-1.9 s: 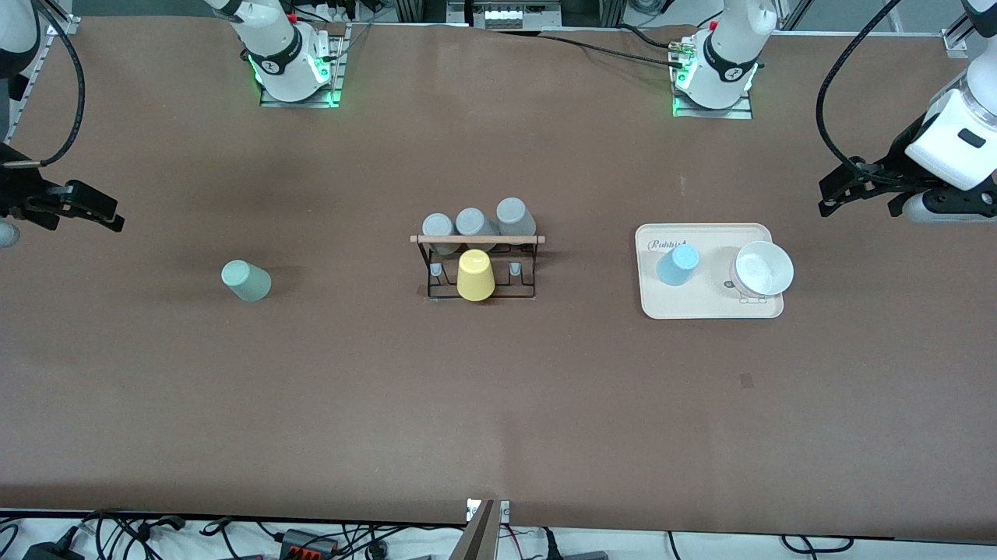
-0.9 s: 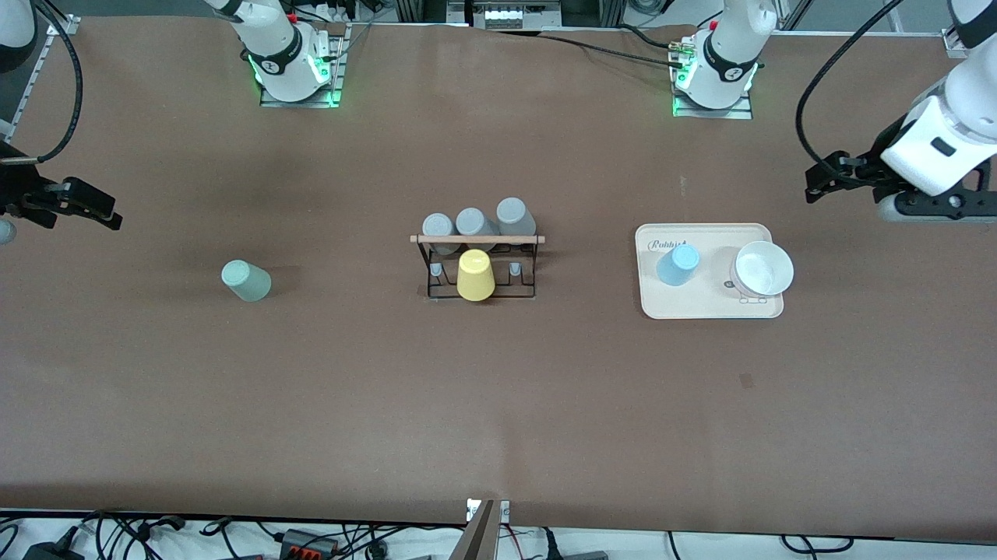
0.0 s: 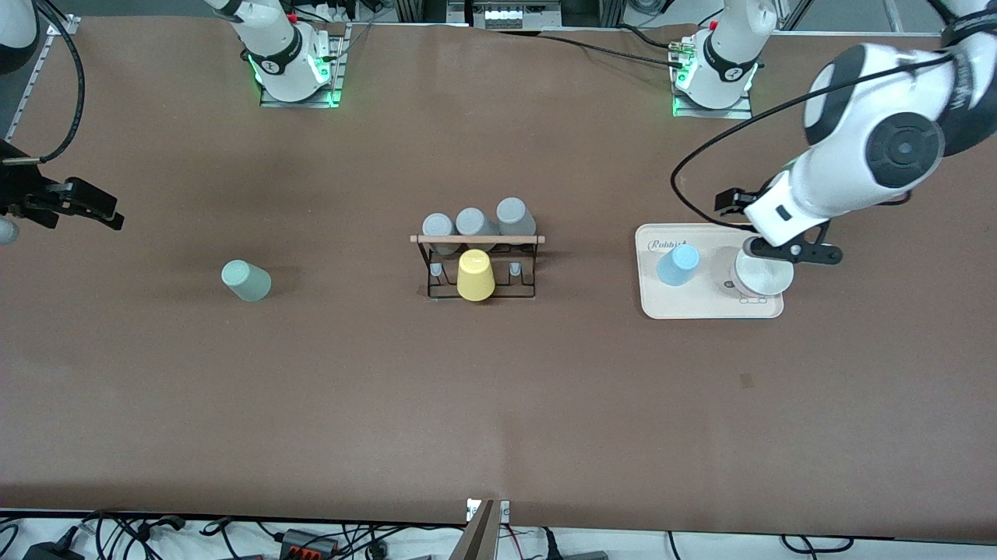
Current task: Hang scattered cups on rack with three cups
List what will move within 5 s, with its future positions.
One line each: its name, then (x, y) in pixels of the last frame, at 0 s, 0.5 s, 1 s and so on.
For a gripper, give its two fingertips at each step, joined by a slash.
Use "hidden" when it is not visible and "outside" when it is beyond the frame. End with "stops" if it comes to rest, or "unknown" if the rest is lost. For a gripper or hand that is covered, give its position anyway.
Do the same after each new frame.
light blue cup: (678, 264) (678, 264) (678, 264) (678, 265) (680, 271) (694, 274) (691, 274) (633, 274) (579, 276) (525, 278) (515, 273)
robot's left gripper: (722, 213)/(774, 219) (674, 248)/(721, 251) (661, 259)/(704, 263) (662, 260)/(703, 263) (668, 267)/(697, 269) (688, 269)/(720, 270) (690, 270)/(729, 271) (606, 258)/(645, 258) (522, 259)/(559, 256) (504, 273)/(539, 272) (501, 264)/(534, 264)
robot's right gripper: (58, 222)/(118, 224) (59, 223)/(119, 224) (60, 223)/(119, 224) (60, 222)/(120, 224) (60, 222)/(120, 224) (60, 222)/(120, 224) (61, 222)/(121, 224) (62, 223)/(121, 224) (68, 228)/(127, 229) (75, 234)/(134, 235) (82, 235)/(141, 235)

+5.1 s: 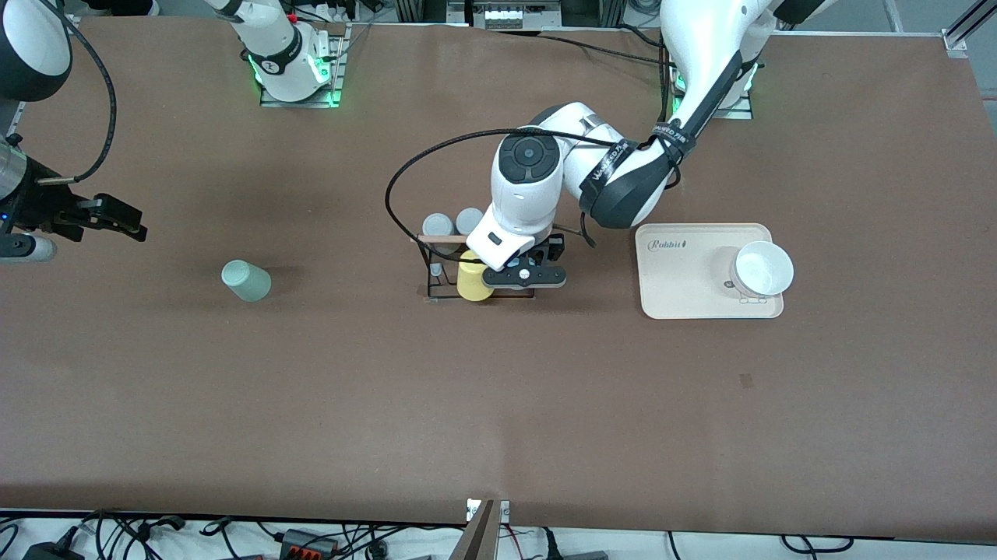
robot's left gripper: (501, 264)/(535, 263) (499, 264)/(531, 265) (494, 271)/(526, 272) (496, 274)/(527, 276) (498, 277)/(543, 279) (573, 260)/(627, 265) (718, 229)/(782, 237) (770, 226)/(832, 231) (775, 217)/(835, 220) (799, 215)/(860, 216) (805, 209)/(868, 209)
robot's right gripper: (83, 236)/(141, 236) (93, 244)/(150, 244) (102, 249)/(159, 249) (106, 251)/(162, 250) (107, 251)/(163, 251) (108, 252)/(164, 251) (123, 250)/(177, 249) (152, 256)/(201, 255) (193, 265)/(238, 263) (209, 278)/(251, 277) (214, 271)/(255, 272)

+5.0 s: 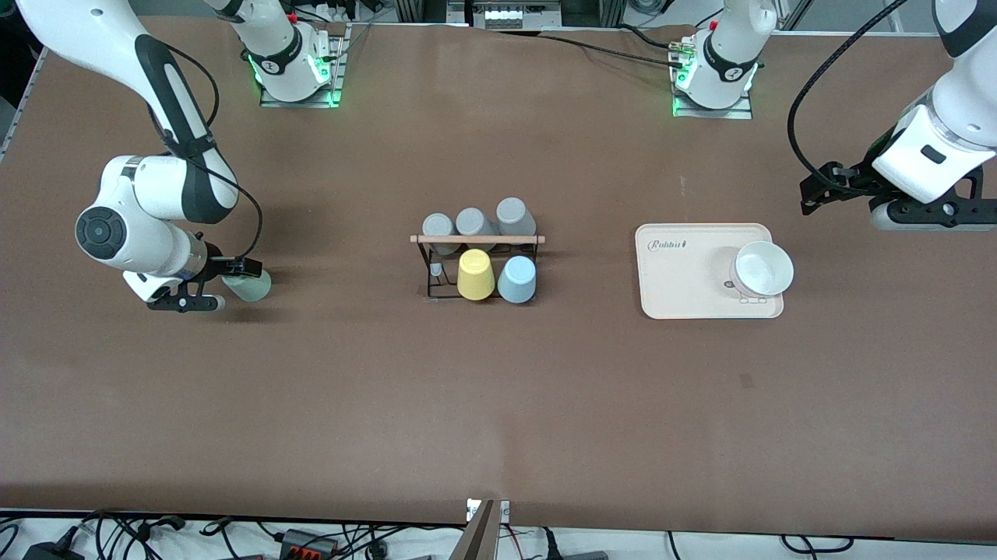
pale green cup: (246, 280) (246, 280) (243, 286) (223, 305) (292, 303) (374, 280) (416, 273) (427, 272) (433, 274) (434, 278) (437, 283)
robot's left gripper: (806, 209)/(868, 209) (797, 208)/(860, 209) (795, 208)/(858, 210) (795, 211)/(859, 213) (795, 213)/(859, 215) (798, 225)/(863, 227) (795, 229)/(862, 232) (795, 229)/(862, 232) (792, 222)/(857, 225) stops
robot's right gripper: (214, 271)/(255, 272) (217, 272)/(258, 274) (224, 276)/(252, 278) (201, 294)/(234, 293) (265, 294)/(301, 286) (350, 267)/(386, 261) (394, 258)/(429, 258) (405, 254)/(439, 257) (412, 252)/(445, 255) (414, 257)/(446, 260) (417, 263)/(448, 267)

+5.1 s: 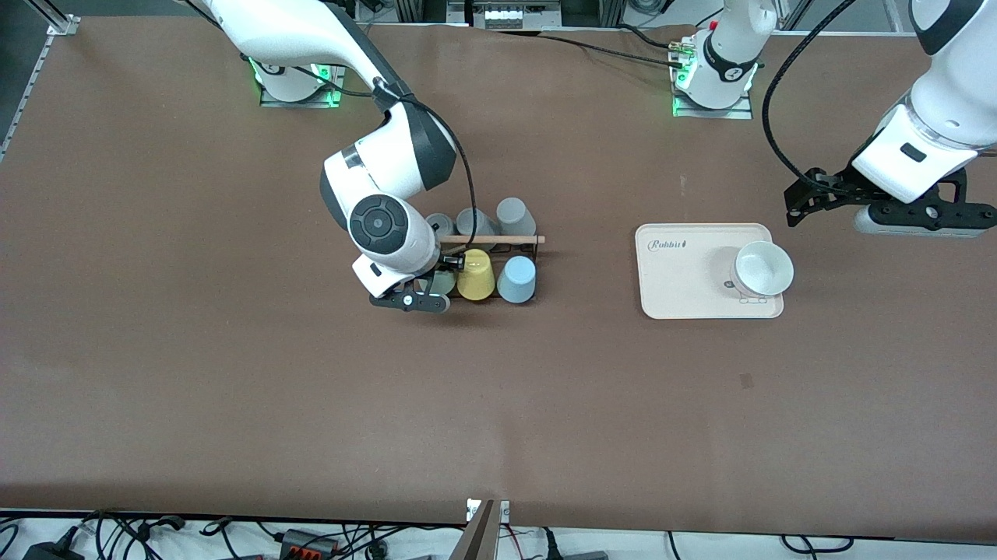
robot's right gripper: (416, 263)/(449, 267) (397, 264)/(446, 269) (276, 288)/(334, 292) (121, 288)/(183, 294) (41, 267)/(101, 271) (32, 251)/(97, 253) (38, 243)/(101, 246) (65, 217)/(124, 219) (64, 209)/(124, 211) stops

